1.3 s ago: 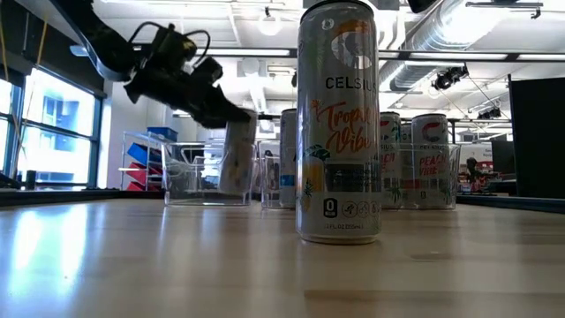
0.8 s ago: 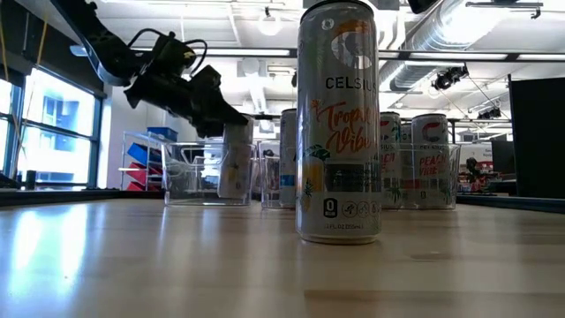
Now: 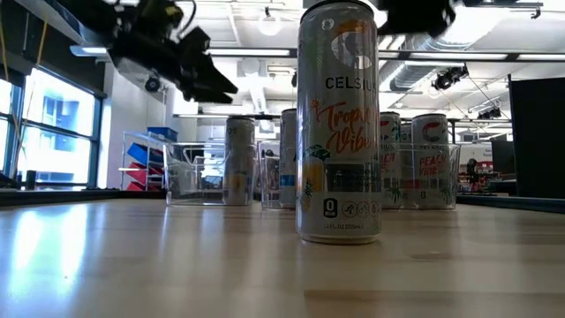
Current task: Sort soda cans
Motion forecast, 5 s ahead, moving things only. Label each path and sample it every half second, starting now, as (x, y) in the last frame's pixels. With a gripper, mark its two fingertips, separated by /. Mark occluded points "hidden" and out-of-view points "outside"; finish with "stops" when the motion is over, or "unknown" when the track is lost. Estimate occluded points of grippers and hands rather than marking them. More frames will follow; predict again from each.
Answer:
robot's left gripper: (233, 101)/(238, 91) (220, 87)/(225, 74) (212, 86)/(222, 74) (212, 86)/(221, 74) (191, 21)/(190, 9) (160, 27)/outside outside outside outside outside outside
robot's right gripper: (375, 16)/(370, 40) (335, 149)/(337, 149) (307, 187)/(307, 187) (301, 168)/(301, 168) (351, 58)/(351, 58) (362, 59)/(362, 59) (361, 60)/(361, 60) (361, 60)/(361, 60) (362, 58)/(362, 58) (364, 51)/(364, 51) (364, 51)/(364, 51)

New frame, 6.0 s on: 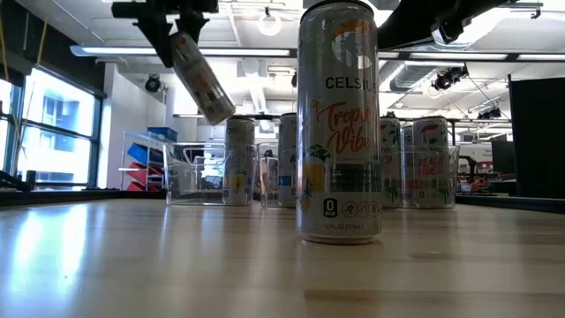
Celsius Tropical Vibe can: (200, 79) (191, 117) (187, 148) (198, 159) (204, 161) (205, 163) (206, 164) (206, 164) (206, 164) (202, 171) (197, 178)
robot's left gripper: (191, 61)/(172, 67) (175, 99)/(152, 102) (191, 128)/(167, 133) (199, 142)/(174, 147) (214, 133)/(188, 142) (216, 130)/(193, 138) (204, 116)/(190, 123) (210, 119)/(202, 128) (212, 129)/(200, 140) (221, 136)/(209, 148) (207, 143)/(185, 156)
robot's right gripper: (362, 49)/(362, 49) (361, 49)/(361, 49) (360, 48)/(360, 48) (356, 42)/(356, 42) stops

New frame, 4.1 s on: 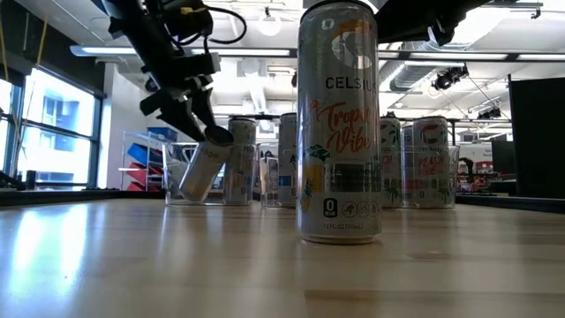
Celsius Tropical Vibe can: (206, 164) (201, 172) (196, 180) (194, 187) (199, 187) stops
robot's left gripper: (215, 129)/(203, 140) (222, 136)/(209, 148) (208, 145)/(185, 158) (208, 167)/(188, 176) (211, 163)/(193, 171) (200, 172)/(180, 178) (211, 162)/(189, 168) (200, 156)/(183, 158) (205, 169)/(182, 175) (211, 175)/(184, 182) (205, 175)/(182, 182)
robot's right gripper: (355, 41)/(355, 41) (354, 41)/(354, 41) (354, 40)/(354, 40) (346, 38)/(346, 38) (344, 37)/(344, 37) (344, 38)/(344, 38) (344, 39)/(344, 39) (345, 35)/(345, 35) (350, 25)/(350, 25) stops

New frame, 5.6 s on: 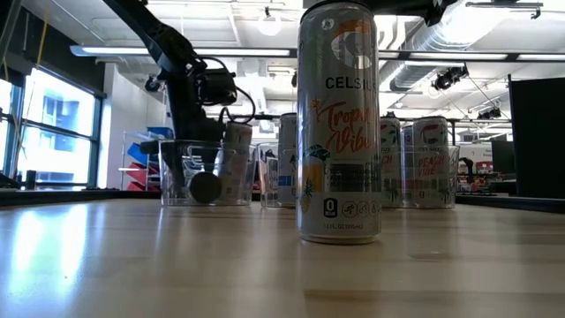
Celsius Tropical Vibe can: (235, 163) (235, 163) (232, 164) (231, 164) (231, 164) (229, 164) (226, 164) (225, 164) (222, 164) (207, 164) (204, 163)
Celsius Tropical Vibe can: (201, 187) (200, 187) (200, 187) (200, 187) (201, 187) (202, 187) (201, 187) (201, 187) (200, 186) (188, 169) (190, 113)
clear plastic bin: (207, 173) (208, 173) (209, 173) (207, 173) (208, 173) (208, 173) (207, 173) (205, 173) (202, 173) (189, 173) (189, 173)
robot's left gripper: (208, 181)/(184, 189) (209, 181)/(185, 188) (199, 180)/(179, 187) (197, 183)/(177, 190) (195, 188)/(180, 193) (193, 164)/(184, 166) (195, 165)/(182, 167) (192, 191)/(174, 196) (187, 188)/(173, 192) (174, 171)/(160, 173) (183, 127)/(173, 127)
robot's right gripper: (351, 11)/(351, 11) (351, 10)/(351, 10) (351, 9)/(351, 9) (350, 8)/(350, 8) (351, 7)/(351, 7) (352, 5)/(352, 5) (354, 2)/(354, 2) stops

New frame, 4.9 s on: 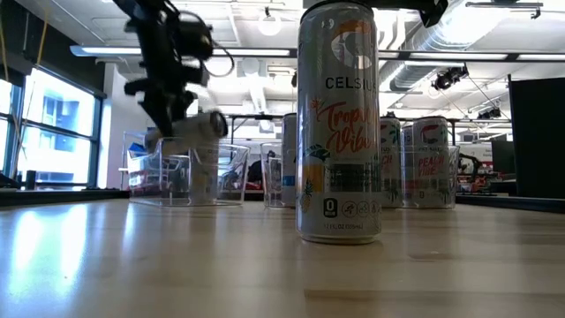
Celsius Tropical Vibe can: (185, 133) (207, 34) (215, 0) (235, 12) (236, 26) (248, 38) (281, 24) (227, 60) (177, 98) (166, 114) (155, 131)
robot's left gripper: (182, 138)/(171, 139) (206, 60)/(195, 48) (224, 7)/outside (242, 32)/(234, 10) (239, 48)/(238, 28) (244, 62)/(249, 48) (229, 80)/(233, 61) (171, 84)/(183, 66) (145, 69)/(152, 50) (131, 82)/(135, 62) (111, 90)/(96, 63)
robot's right gripper: (353, 1)/(353, 1) outside outside outside outside outside/(230, 18) outside/(258, 5) outside (110, 70)/(130, 94) (110, 95)/(132, 115) (100, 27)/(130, 62)

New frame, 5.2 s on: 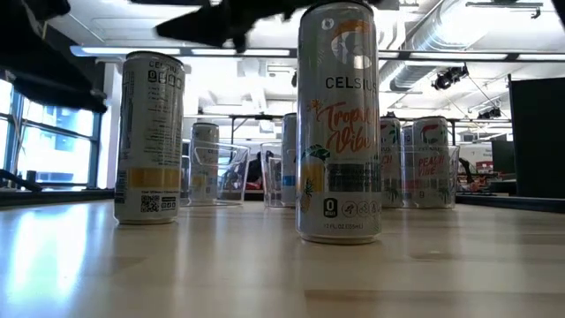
Celsius Tropical Vibe can: (150, 138) (150, 138) (151, 138) (164, 129) (162, 124) (170, 123) (177, 124) stops
Celsius Tropical Vibe can: (338, 122) (362, 125) (359, 126) (359, 126) (365, 125) (367, 125) (371, 124) stops
robot's left gripper: (106, 107)/(91, 85) (118, 158)/(102, 155) (142, 162)/(133, 163) (138, 147)/(115, 128) (144, 154)/(114, 135) (133, 114)/(92, 67) (145, 33)/outside (176, 21)/outside (189, 91)/(208, 85) (199, 139)/(218, 139) (207, 145)/(220, 144)
robot's right gripper: outside/(156, 32) (200, 92)/(209, 105) (192, 111)/(204, 120) (214, 129)/(230, 129) (210, 91)/(219, 103) (212, 103)/(228, 106) (292, 49)/(298, 50) (354, 68)/(358, 62) (361, 54)/(366, 50) stops

